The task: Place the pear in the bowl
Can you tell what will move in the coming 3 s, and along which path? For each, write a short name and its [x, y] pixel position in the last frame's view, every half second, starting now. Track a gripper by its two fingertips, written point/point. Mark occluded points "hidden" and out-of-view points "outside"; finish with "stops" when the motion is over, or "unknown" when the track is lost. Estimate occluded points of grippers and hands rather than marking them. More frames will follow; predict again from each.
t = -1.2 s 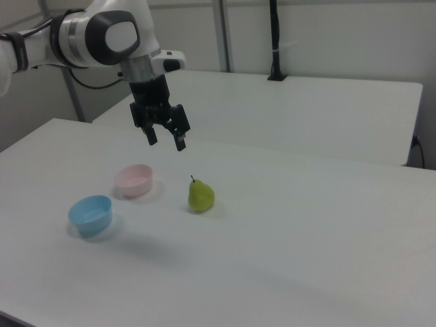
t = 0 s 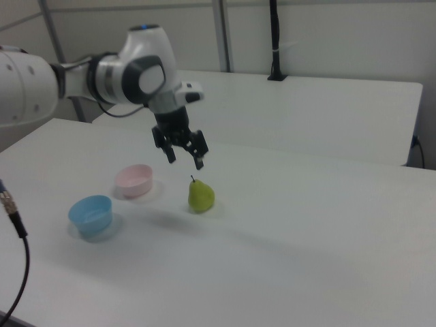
green pear: [201, 196] [201, 196] [201, 189] [191, 176] [149, 148] [138, 156] [132, 171]
gripper: [200, 167]/[174, 162] [208, 193]/[183, 189] [207, 198]/[188, 196] [206, 178]/[189, 176] [161, 147]/[145, 145] [137, 166]/[121, 164] [137, 171]/[117, 169]

